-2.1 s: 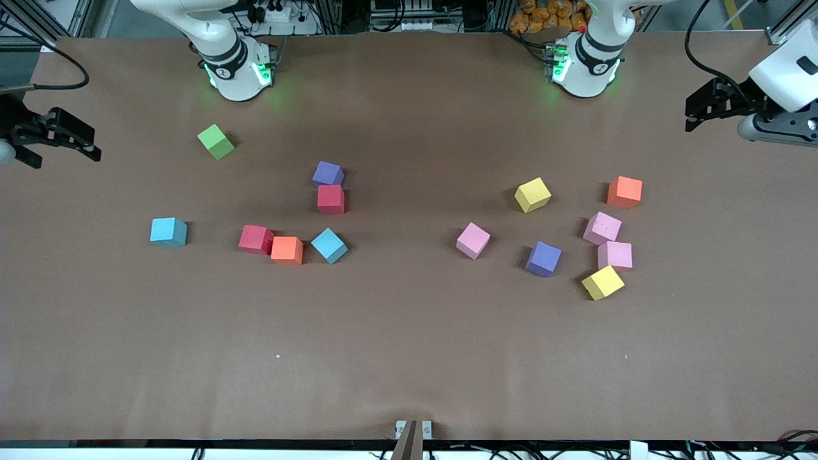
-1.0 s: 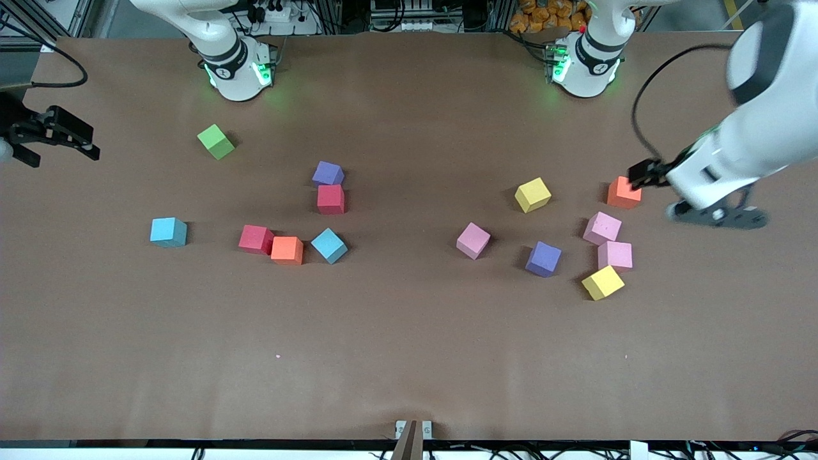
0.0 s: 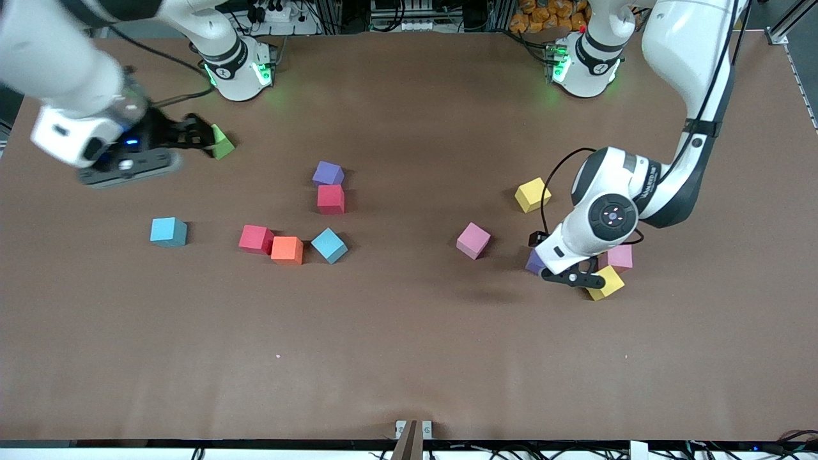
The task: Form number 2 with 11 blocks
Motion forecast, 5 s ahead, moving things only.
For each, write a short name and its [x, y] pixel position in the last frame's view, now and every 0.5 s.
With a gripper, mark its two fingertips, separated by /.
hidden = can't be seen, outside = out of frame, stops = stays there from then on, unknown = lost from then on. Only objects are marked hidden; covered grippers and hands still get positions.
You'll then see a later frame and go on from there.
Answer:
purple cube: [543, 259] [543, 259] hidden hidden hidden hidden [474, 195] [439, 142] [431, 100] [427, 110] [422, 122]
robot's left gripper: [540, 247]/[577, 253] [535, 254]/[570, 263] [528, 254]/[563, 263] [527, 252]/[560, 261] [531, 254]/[553, 259] [522, 233]/[543, 235] [466, 188]/[487, 187] [416, 140]/[434, 137] [420, 91]/[437, 89] [420, 105]/[437, 104] [411, 120]/[429, 120]
robot's right gripper: [163, 166]/[213, 154] [265, 164]/[309, 160] [307, 185]/[344, 183] [314, 198]/[349, 197] [305, 206]/[339, 204] [308, 204]/[341, 202] [311, 205]/[343, 203] [315, 204]/[346, 203] [321, 202]/[345, 201] stops

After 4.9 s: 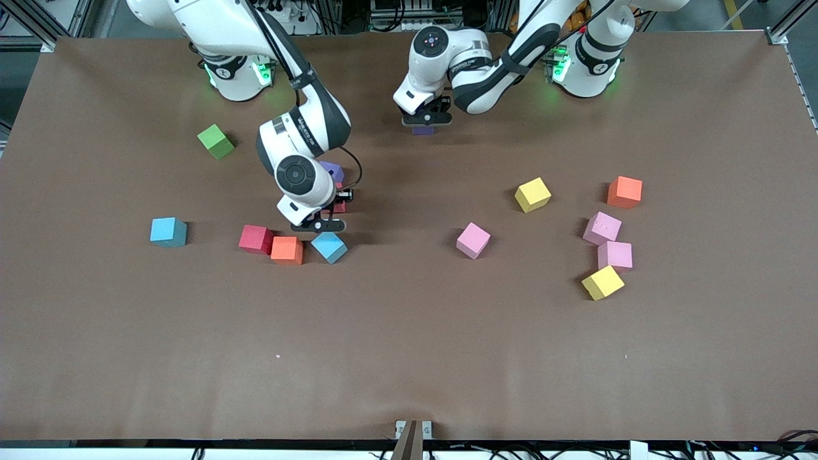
red cube: [332, 198] [328, 201] [327, 199] [326, 198] [325, 193] [328, 192] [332, 184] [342, 173] [356, 161] [370, 148] [377, 140]
robot's left gripper: [413, 118]/[431, 117] [409, 122]/[426, 122] [408, 121]/[426, 121] [403, 123]/[433, 121] [405, 148]/[437, 139] [458, 207]/[486, 188] [463, 238]/[484, 211] [471, 249]/[489, 221] [473, 259]/[491, 230] [468, 263]/[485, 235] [465, 263]/[482, 235]
robot's right gripper: [322, 200]/[340, 200] [318, 203]/[337, 204] [315, 203]/[334, 203] [313, 201]/[332, 202] [311, 192]/[331, 193] [314, 195]/[335, 196] [314, 186]/[335, 189] [317, 167]/[337, 175] [333, 158]/[350, 172] [356, 147]/[367, 164] [366, 133]/[373, 149]

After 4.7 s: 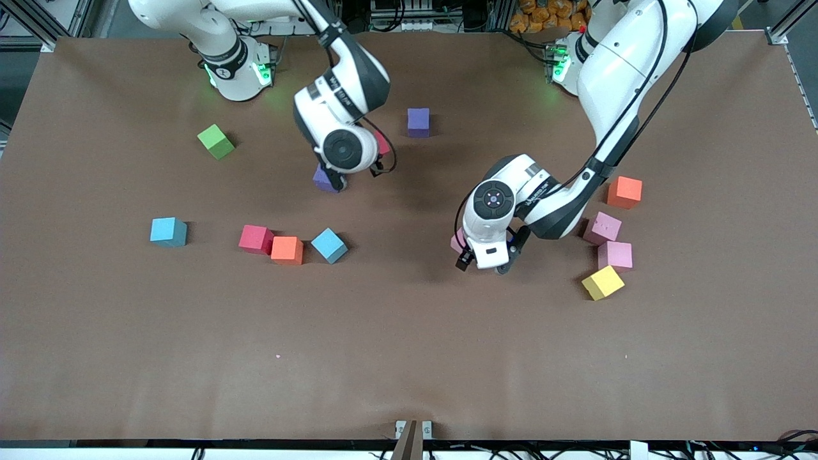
red cube: [376, 143] [378, 137] [381, 132] [383, 130] [386, 129] [390, 126] [391, 125] [393, 124] stops
pink cube: [468, 240] [467, 240] [466, 240] [466, 240] [465, 239] [464, 229] [463, 202] [459, 181] [456, 159] [453, 138] [458, 143]
robot's left gripper: [466, 262]/[482, 235] [465, 265]/[482, 237] [465, 263]/[482, 235] [463, 261]/[481, 233] [459, 256]/[477, 229] [464, 252]/[473, 234] [463, 214]/[469, 196] [456, 157]/[458, 139] [461, 148]/[461, 130] [455, 145]/[456, 127] [466, 159]/[465, 140]
robot's right gripper: [366, 139]/[375, 156] [368, 131]/[375, 148] [374, 123]/[380, 140] [382, 123]/[386, 140] [381, 123]/[385, 140] [388, 117]/[391, 134] [388, 118]/[390, 135] [389, 118]/[391, 135] stops

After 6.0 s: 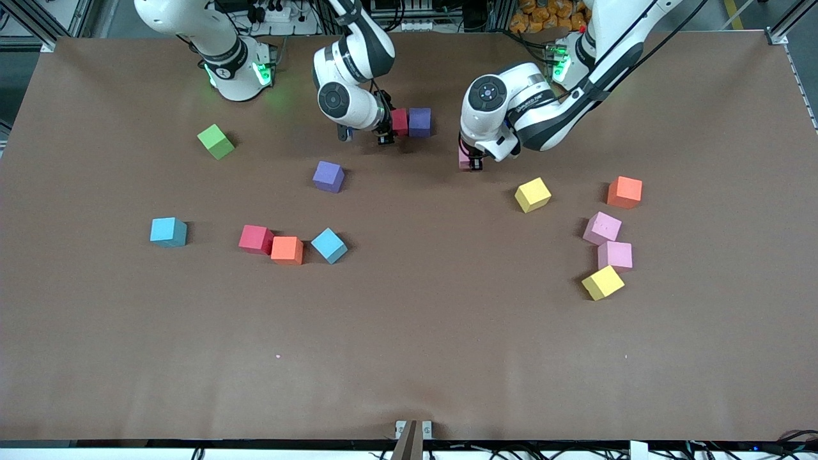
pink cube: [470, 155] [469, 151] [464, 145] [454, 134] [444, 125] stops
robot's left gripper: [473, 166]/[472, 147] [475, 164]/[474, 146] [467, 154]/[467, 136] [455, 140]/[457, 122] [448, 135]/[450, 117] stops
robot's right gripper: [393, 111]/[395, 133] [392, 106]/[393, 137] [392, 105]/[394, 136] [384, 109]/[389, 141] [355, 138]/[364, 172] [319, 161]/[339, 193] [313, 180]/[346, 198] [312, 195]/[351, 191] [313, 209]/[350, 200] [316, 226]/[353, 217] [304, 251]/[342, 243]

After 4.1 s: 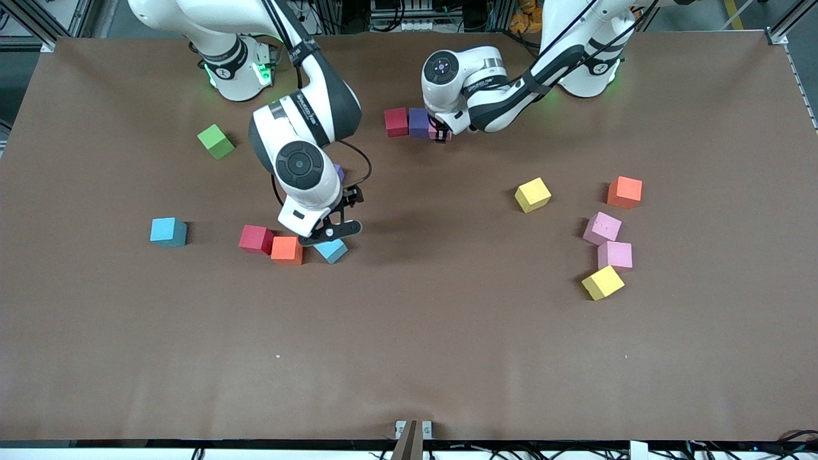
robot's left gripper: [442, 137]/[444, 119] [442, 137]/[444, 119] [442, 137]/[443, 120] [439, 138]/[441, 116] [439, 143]/[441, 114] [441, 146]/[442, 117] [438, 142]/[440, 113] [439, 140]/[441, 110] [457, 155]/[461, 123] [490, 190]/[503, 160] [511, 207]/[532, 181]
robot's right gripper: [313, 213]/[350, 204] [310, 232]/[348, 223] [308, 258]/[344, 250] [312, 263]/[345, 249] [318, 255]/[349, 239] [321, 248]/[351, 230] [319, 250]/[348, 231] [316, 252]/[344, 232] [315, 253]/[341, 236] [318, 253]/[339, 239] [326, 246]/[342, 237]

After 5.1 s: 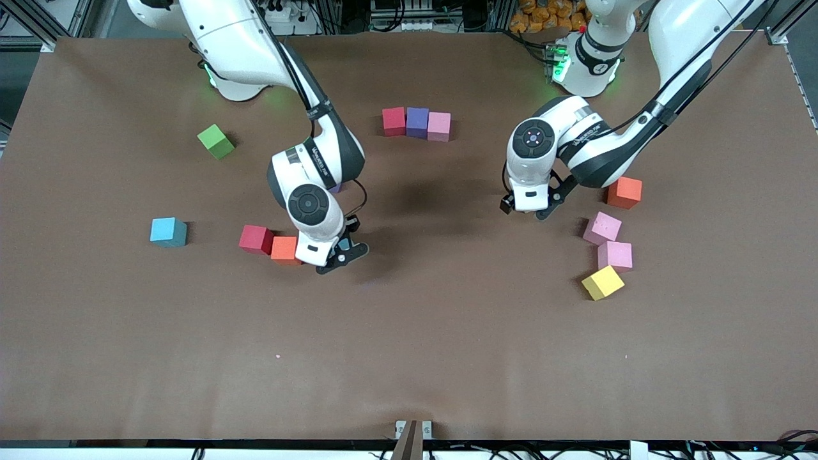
light blue cube: [336, 243] [368, 221] hidden hidden hidden hidden hidden hidden hidden hidden [437, 148]
pink cube: [615, 257] [615, 257] [615, 257] [615, 257] [615, 257] [615, 257] [615, 257] [614, 257] [603, 253] [592, 250] [547, 226]
robot's left gripper: [513, 207]/[536, 182] [535, 218]/[561, 196] [589, 240]/[619, 222] [593, 246]/[629, 243] [587, 258]/[624, 259] [605, 258]/[642, 262] [606, 255]/[642, 259] [602, 254]/[638, 258] [602, 259]/[625, 258] [586, 251]/[609, 249] [537, 227]/[558, 224]
robot's right gripper: [328, 243]/[345, 235] [362, 216]/[380, 213] [401, 180]/[419, 180] [421, 157]/[438, 157] [424, 157]/[441, 158] [427, 152]/[444, 153] [430, 148]/[446, 148] [430, 147]/[446, 148] [426, 146]/[451, 147] [425, 149]/[457, 151] [385, 163]/[419, 168]

